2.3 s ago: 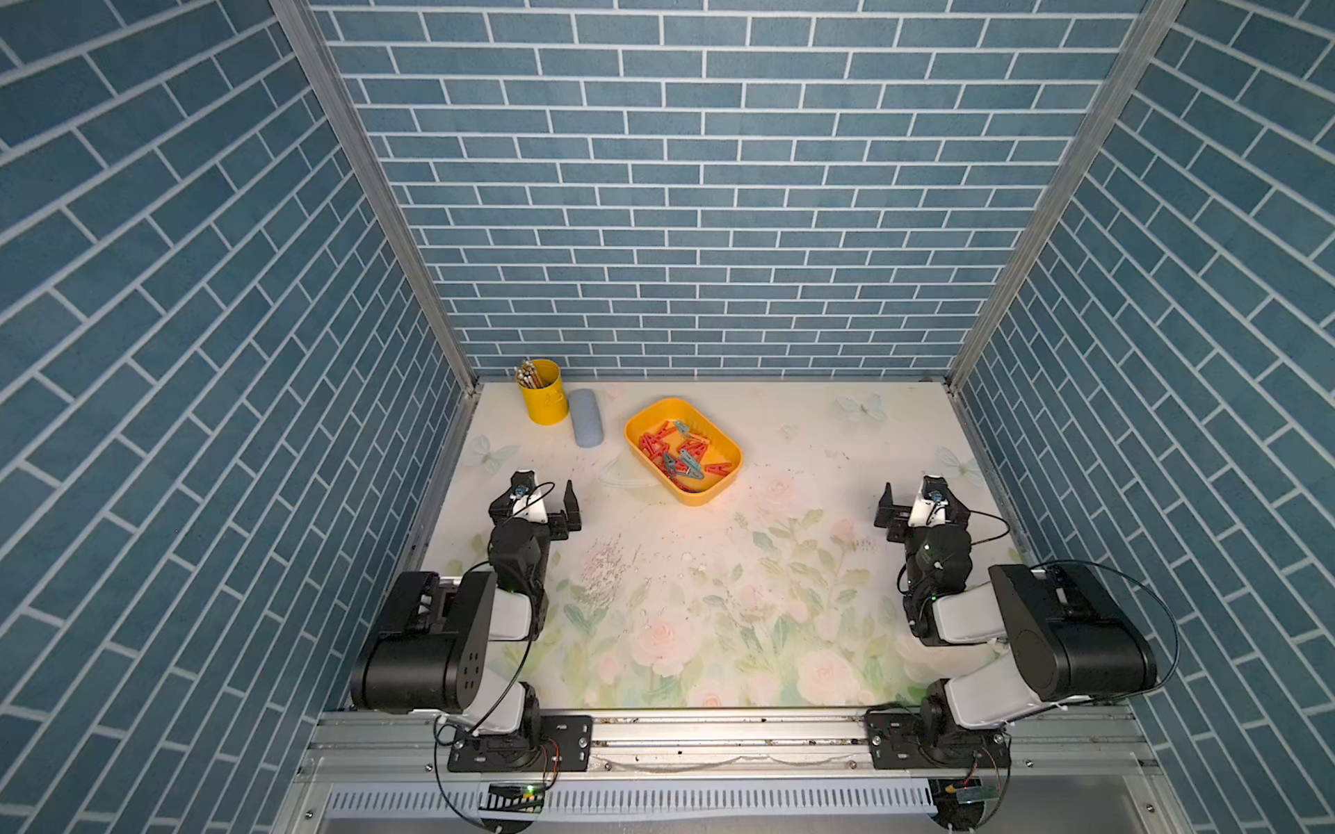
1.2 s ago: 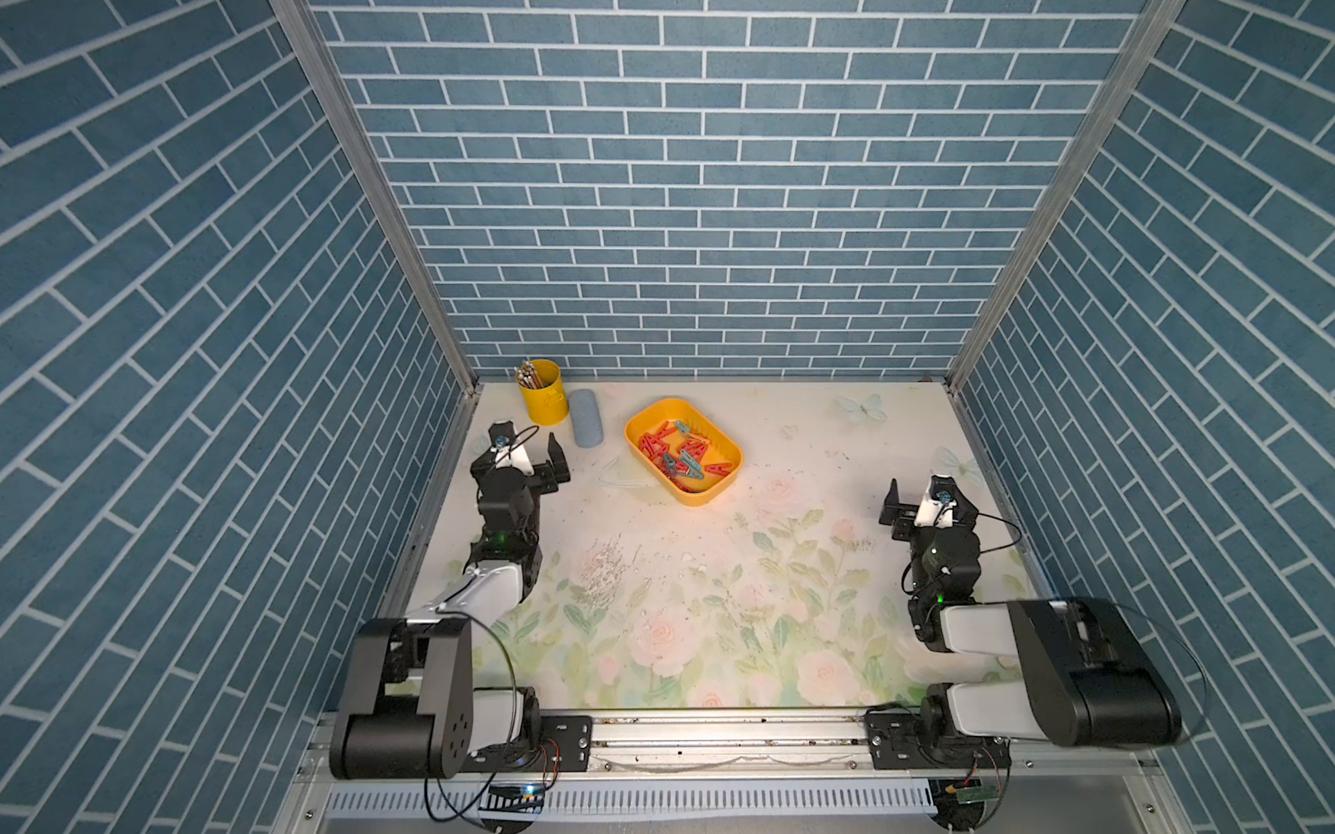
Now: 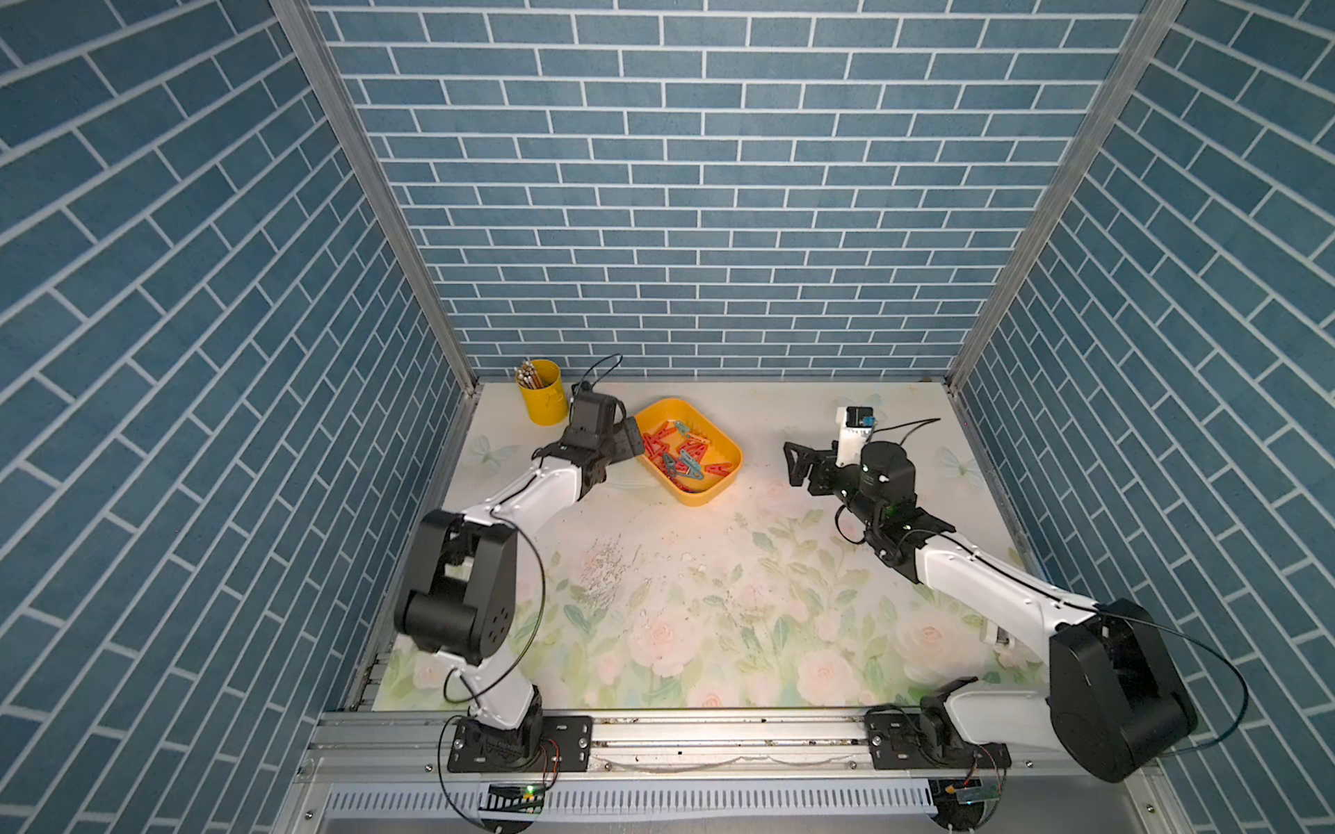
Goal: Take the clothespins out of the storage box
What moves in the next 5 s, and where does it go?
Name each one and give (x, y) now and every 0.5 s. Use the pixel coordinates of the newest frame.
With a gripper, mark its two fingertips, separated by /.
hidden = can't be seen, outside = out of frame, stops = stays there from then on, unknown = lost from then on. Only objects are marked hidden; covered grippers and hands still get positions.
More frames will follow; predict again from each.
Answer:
yellow storage box: (682, 450) (681, 456) (680, 463) (700, 468) stops
teal clothespin: (686, 461) (683, 468) (679, 475) (697, 479) stops
red clothespin: (659, 438) (659, 446) (659, 453) (673, 469) stops
robot's left gripper: (590, 447)/(633, 433) (616, 417)/(651, 415) (613, 452)/(645, 452) (629, 484)/(662, 481) (637, 453)/(672, 451) (648, 452)/(681, 451) (676, 442)/(701, 443) (694, 461)/(717, 464) (699, 469)/(722, 472) stops
robot's right gripper: (788, 444)/(833, 444) (743, 450)/(788, 449) (723, 451)/(768, 453) (749, 452)/(794, 454) (754, 461)/(799, 460) (746, 449)/(790, 449) (749, 441)/(792, 441) (748, 444)/(792, 444) stops

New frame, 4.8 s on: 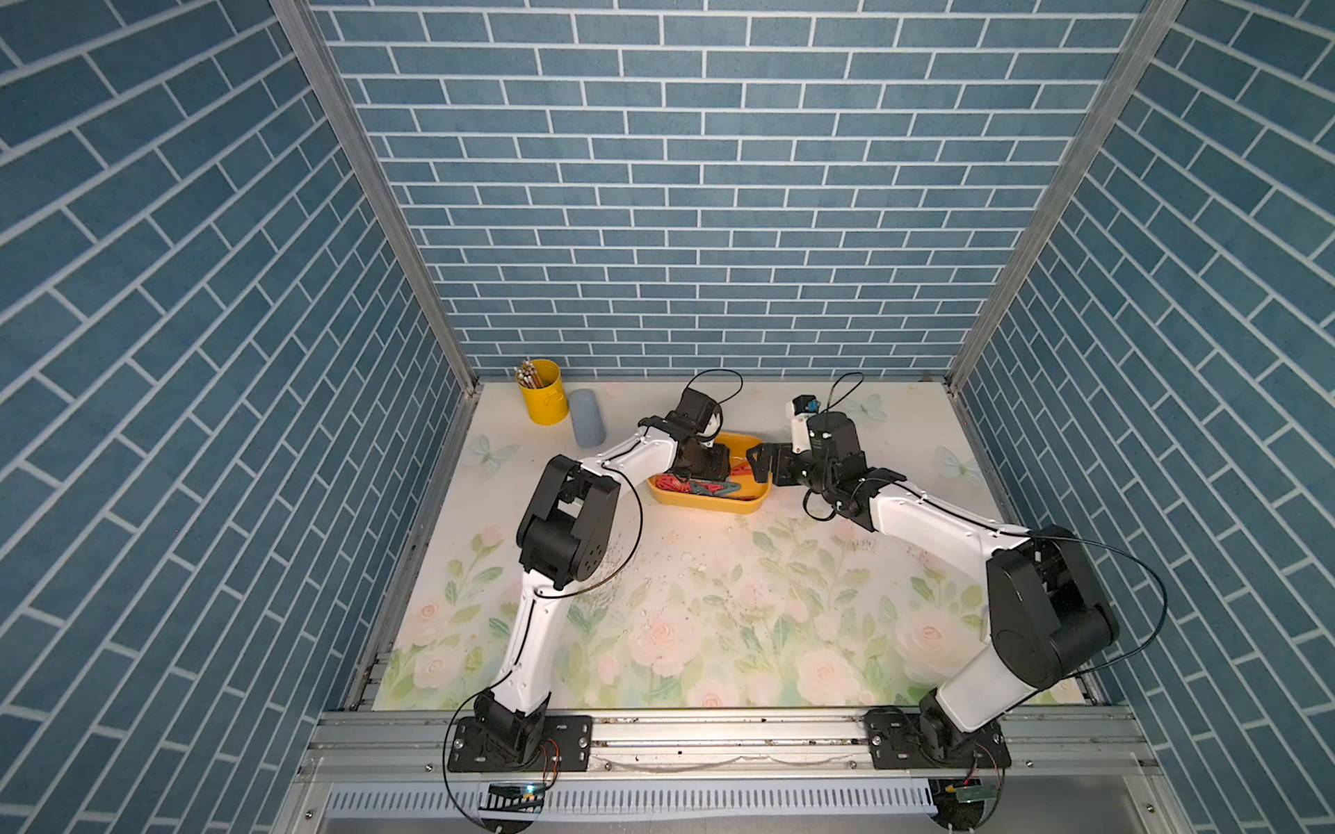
robot's left gripper: (708, 470)/(730, 471) (699, 471)/(730, 474) (687, 410)/(716, 411) (698, 455)/(712, 455) (704, 471)/(718, 471) (708, 469)/(719, 468) (717, 465)/(719, 465) (694, 455)/(697, 455) (652, 502)/(655, 502) (668, 541)/(670, 540) (685, 563)/(695, 561)
robot's right gripper: (747, 453)/(790, 452) (745, 454)/(789, 453) (750, 443)/(794, 442) (750, 443)/(794, 442) (750, 443)/(793, 442) (750, 444)/(793, 442) (750, 444)/(793, 442) (742, 446)/(785, 443) (718, 460)/(760, 452) (718, 474)/(760, 464) (722, 482)/(763, 471)

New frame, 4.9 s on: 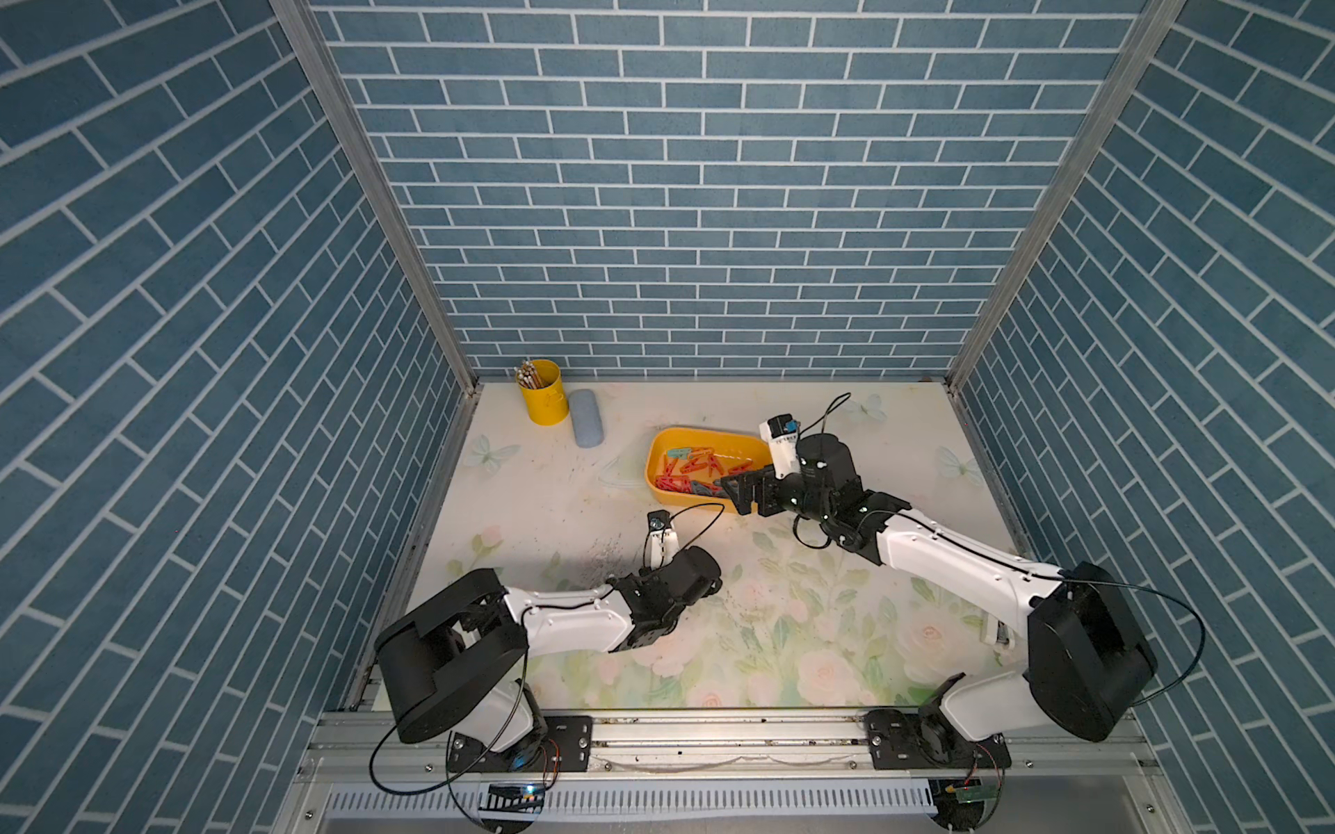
yellow storage box: (707, 467) (707, 467) (707, 467) (709, 467) (713, 469) (719, 467) (720, 467) (730, 468) stops
red clothespin: (672, 467) (672, 467) (672, 467) (672, 467) hidden hidden hidden (703, 469) stops
robot's left gripper: (684, 559)/(688, 558) (683, 568)/(710, 563) (639, 517)/(688, 504) (634, 487)/(680, 477) (645, 487)/(690, 479) (652, 470)/(697, 465) (651, 454)/(695, 450) (666, 492)/(708, 486) (676, 491)/(717, 483) stops
robot's right gripper: (721, 482)/(763, 471) (722, 481)/(764, 471) (717, 472)/(751, 468) (731, 482)/(749, 481) (742, 463)/(759, 464) (737, 456)/(755, 458) (738, 457)/(757, 460) (743, 456)/(762, 458) (749, 454)/(769, 459) stops

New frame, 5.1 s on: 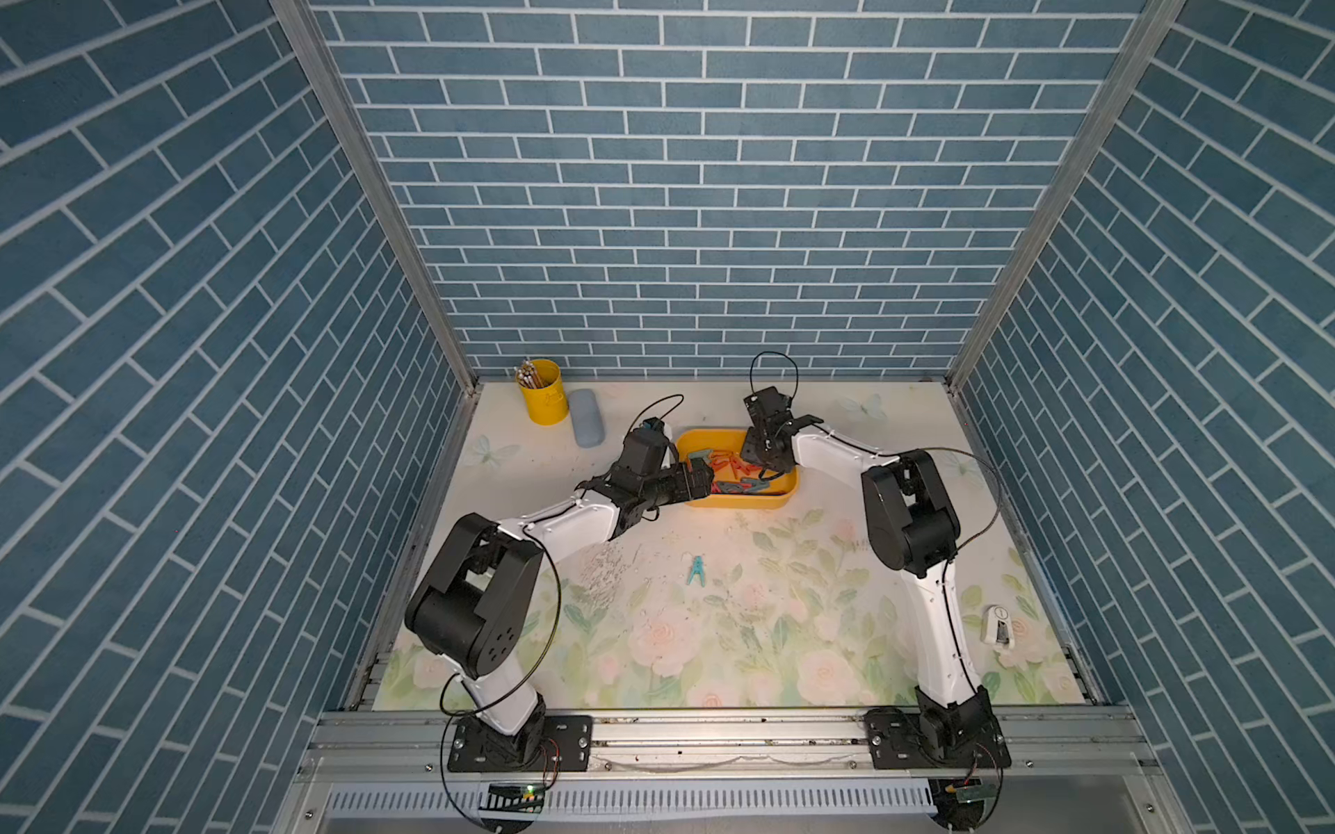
red clothespin: (751, 465) (751, 465) (745, 486) (735, 526) (724, 565) stops
robot's left gripper: (671, 482)/(713, 474) (671, 482)/(713, 473) (659, 473)/(702, 463) (641, 478)/(687, 467) (615, 485)/(663, 472) (610, 492)/(659, 479) (619, 494)/(667, 482) (662, 466)/(702, 460) (699, 459)/(723, 459) (705, 462)/(718, 463) (698, 453)/(710, 455)
robot's right gripper: (752, 451)/(767, 456) (757, 454)/(759, 455) (756, 452)/(758, 452) (732, 492)/(734, 492) (710, 545)/(713, 545) (712, 563)/(715, 562) (701, 549)/(720, 544) (717, 492)/(759, 487) (747, 472)/(792, 473) stops

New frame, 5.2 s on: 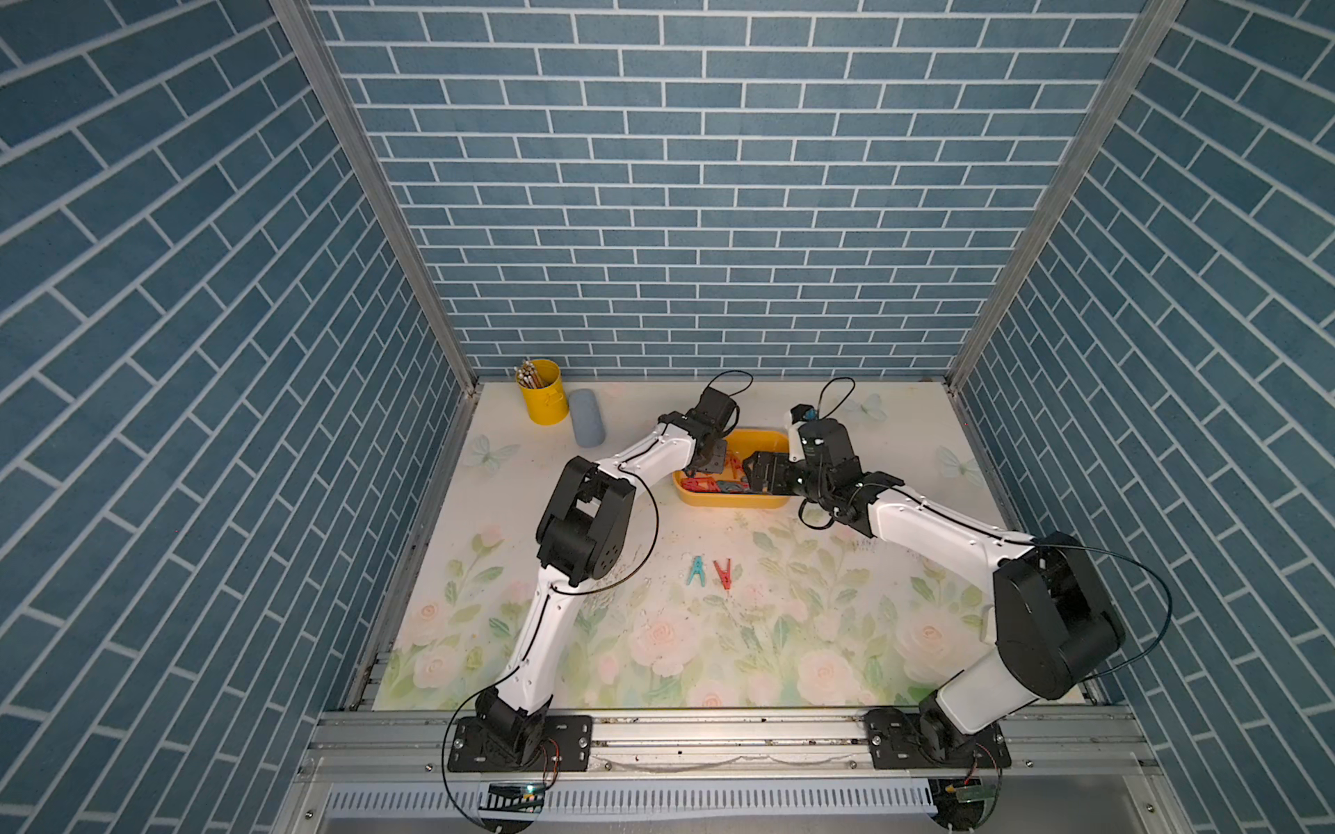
red clothespin: (703, 469) (703, 469) hidden hidden hidden hidden (663, 578) stops
robot's left gripper: (696, 458)/(706, 460) (699, 463)/(703, 464) (695, 460)/(698, 461) (681, 472)/(684, 472) (664, 525)/(668, 525) (675, 555)/(679, 556) (673, 567)/(678, 567) (661, 554)/(693, 556) (647, 513)/(697, 511) (641, 500)/(690, 495) (637, 496)/(685, 490)
robot's right gripper: (745, 464)/(789, 466) (745, 460)/(788, 463) (740, 459)/(782, 461) (725, 461)/(766, 460) (704, 478)/(744, 473) (704, 484)/(745, 480) (704, 487)/(745, 482) (704, 481)/(746, 477) (726, 463)/(745, 462) (734, 470)/(745, 468) (735, 471)/(739, 470)

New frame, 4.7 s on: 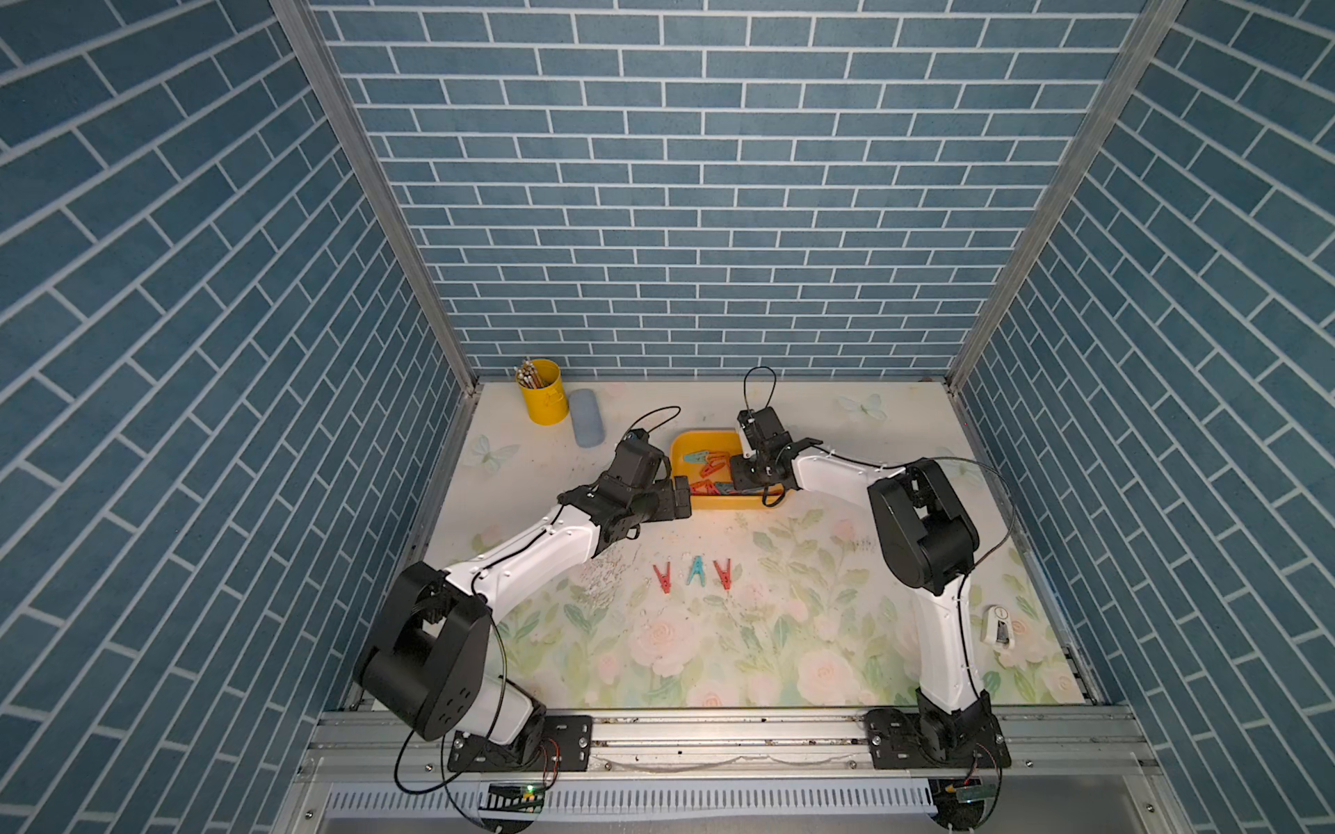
red clothespin: hidden hidden hidden (753, 538) (747, 557) (746, 569) (749, 569) hidden hidden hidden (749, 569)
robot's left gripper: (640, 498)/(688, 493) (637, 496)/(686, 490) (645, 495)/(692, 490) (648, 490)/(696, 486) (643, 496)/(691, 492) (641, 498)/(689, 494) (641, 499)/(689, 495) (647, 496)/(695, 491) (667, 475)/(708, 473) (694, 461)/(717, 461) (703, 458)/(723, 459)
robot's right gripper: (733, 474)/(745, 472) (736, 470)/(739, 470) (750, 471)/(752, 471) (752, 518)/(754, 517) (756, 571)/(758, 570) (750, 577)/(753, 576) (751, 579)/(757, 577) (743, 571)/(757, 568) (739, 522)/(766, 517) (739, 482)/(785, 478) (743, 474)/(788, 471)

